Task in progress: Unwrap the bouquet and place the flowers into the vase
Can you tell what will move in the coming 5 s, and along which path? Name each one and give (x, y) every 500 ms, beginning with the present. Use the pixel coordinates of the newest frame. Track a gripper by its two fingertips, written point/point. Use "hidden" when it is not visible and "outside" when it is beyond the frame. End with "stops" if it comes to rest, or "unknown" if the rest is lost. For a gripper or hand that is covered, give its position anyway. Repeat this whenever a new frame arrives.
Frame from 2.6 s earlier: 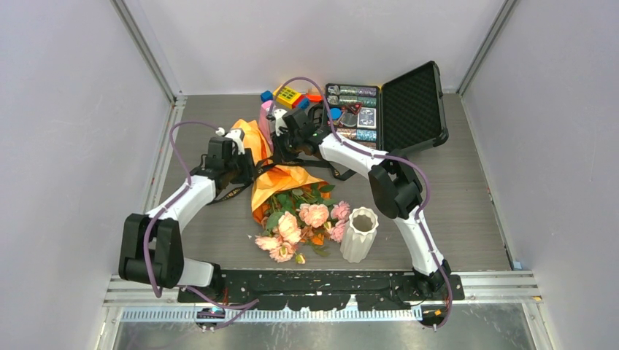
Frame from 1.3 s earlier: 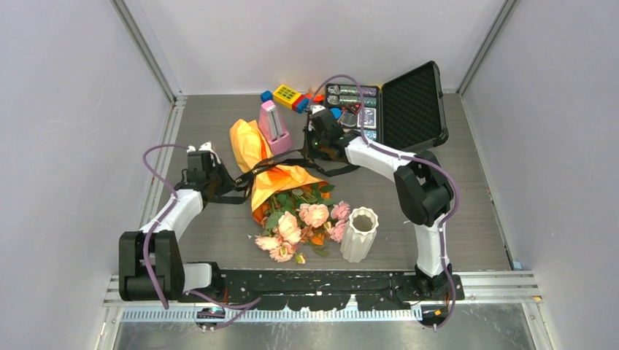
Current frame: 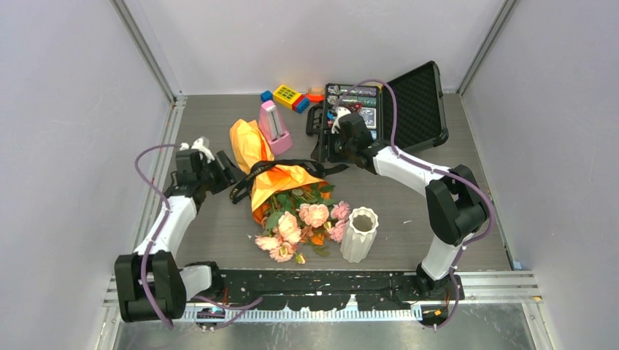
black ribbon: (282, 172) (278, 172) (277, 172) (276, 172) (276, 172) (268, 172) (260, 172) (254, 171) (250, 171) (246, 172) (245, 172)
robot's left gripper: (232, 181)/(245, 174) (250, 168)/(267, 166) (250, 170)/(260, 170) (252, 168)/(256, 168) (250, 169)/(251, 169) (238, 172)/(238, 172) (216, 171)/(216, 171) (198, 171)/(198, 170) (196, 171)/(196, 171) (192, 172)/(193, 171) (186, 175)/(186, 174)
robot's right gripper: (312, 157)/(324, 155) (312, 165)/(325, 163) (313, 165)/(325, 163) (313, 167)/(325, 164) (310, 167)/(322, 164) (277, 169)/(288, 162) (269, 166)/(280, 158) (262, 165)/(272, 156) (255, 166)/(264, 158) (261, 168)/(263, 166) (270, 160)/(272, 159)

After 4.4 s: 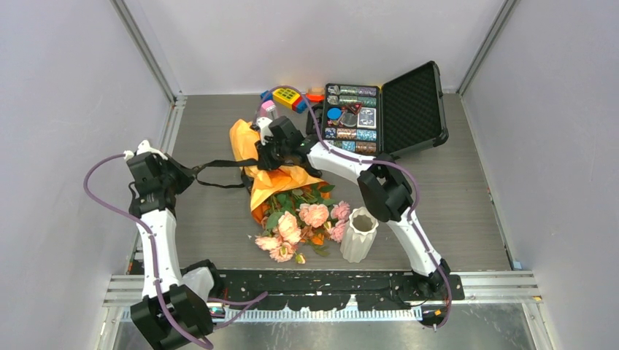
black ribbon: (247, 172) (245, 172) (243, 172) (240, 172) (228, 179) (223, 184) (225, 187) (227, 188) (230, 186) (232, 184) (245, 180)
robot's left gripper: (193, 172)/(194, 172) (186, 174)/(187, 173) (180, 179)/(181, 178) (169, 184)/(169, 183) (160, 188)/(160, 187) (153, 190)/(153, 190) (150, 194)/(158, 185) (178, 185)/(192, 173) (199, 167)/(216, 161) (200, 165)/(217, 159) (205, 167)/(221, 161)
robot's right gripper: (259, 167)/(261, 166) (269, 162)/(270, 161) (279, 156)/(280, 155) (279, 152)/(279, 152) (267, 163)/(267, 163) (252, 171)/(265, 164) (263, 163)/(275, 163) (261, 163)/(271, 165) (259, 157)/(264, 158) (266, 151)/(266, 151) (308, 123)/(308, 123)

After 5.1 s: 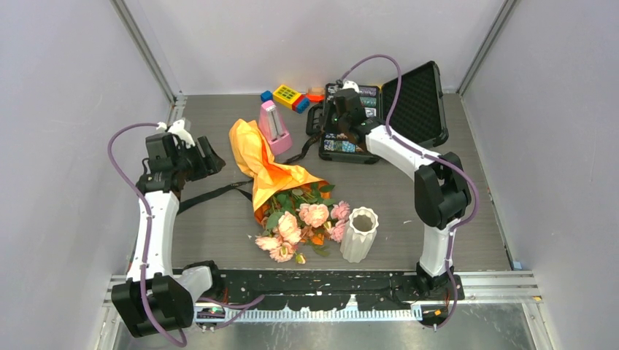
robot's left gripper: (208, 167)/(224, 162) (212, 167)/(229, 163) (223, 170)/(239, 165) (254, 192)/(267, 186) (249, 190)/(263, 184) (248, 189)/(263, 183) (245, 186)/(261, 179) (240, 169)/(255, 158) (239, 156)/(251, 143) (242, 163)/(253, 154) (240, 157)/(241, 157)
robot's right gripper: (320, 124)/(320, 124) (329, 131)/(338, 131) (324, 139)/(338, 136) (296, 180)/(308, 172) (278, 179)/(287, 170) (277, 176)/(283, 169) (281, 172)/(281, 172) (270, 166)/(270, 166) (263, 177)/(263, 177) (256, 180)/(256, 180) (255, 187)/(261, 179)

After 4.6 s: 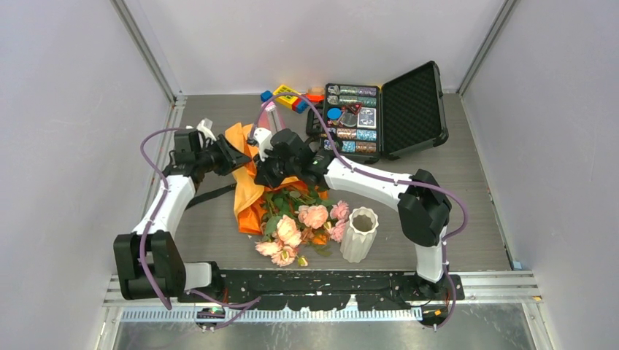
orange wrapping paper: (265, 179) (261, 179) (255, 182) (248, 184) (246, 184) (245, 185) (244, 186) stops
robot's left gripper: (245, 162)/(250, 159) (232, 160)/(232, 160) (210, 190)/(211, 190) (189, 196)/(197, 195) (175, 179)/(196, 174) (231, 167)/(246, 160) (227, 198)/(240, 185) (219, 199)/(230, 183) (206, 154)/(218, 142) (208, 163)/(221, 152) (210, 166)/(224, 154)
robot's right gripper: (256, 182)/(256, 182) (257, 188)/(267, 177) (270, 190)/(281, 178) (272, 192)/(284, 180) (274, 191)/(285, 178) (273, 191)/(284, 179) (272, 191)/(284, 179) (272, 194)/(283, 181) (263, 195)/(274, 181) (252, 201)/(261, 186) (258, 196)/(261, 192)

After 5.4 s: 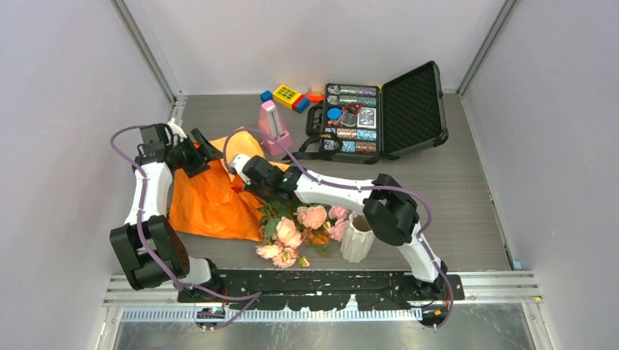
orange wrapping paper: (239, 188) (241, 185) (250, 182) stops
robot's left gripper: (210, 166)/(223, 155) (208, 167)/(222, 155) (209, 169)/(223, 157) (212, 173)/(225, 161) (215, 176)/(227, 163) (219, 174)/(231, 163) (195, 172)/(205, 158) (184, 185)/(198, 170) (189, 188)/(203, 181) (195, 189)/(197, 188) (183, 185)/(203, 176)
robot's right gripper: (263, 190)/(263, 190) (277, 164)/(277, 164) (307, 155)/(307, 155) (319, 144)/(319, 144) (323, 142)/(323, 142) (316, 145)/(325, 145) (315, 152)/(328, 151) (313, 162)/(325, 159) (307, 167)/(319, 163) (306, 169)/(307, 169) (302, 172)/(303, 172)

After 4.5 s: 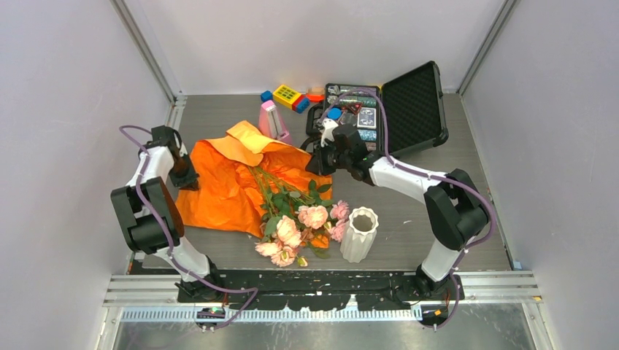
robot's left gripper: (195, 189)/(197, 188) (184, 186)/(203, 177) (182, 179)/(202, 170) (188, 177)/(190, 177) (181, 184)/(182, 184) (180, 188)/(181, 188) (176, 187)/(188, 185) (172, 169)/(195, 166) (229, 166)/(251, 169) (240, 176)/(252, 178) (244, 173)/(256, 177)
robot's right gripper: (307, 169)/(307, 169) (302, 172)/(303, 172) (302, 172)/(303, 171) (303, 171)/(304, 171) (310, 163)/(310, 163) (323, 147)/(323, 147) (323, 153)/(328, 153) (320, 153)/(335, 152) (328, 153)/(345, 151) stops

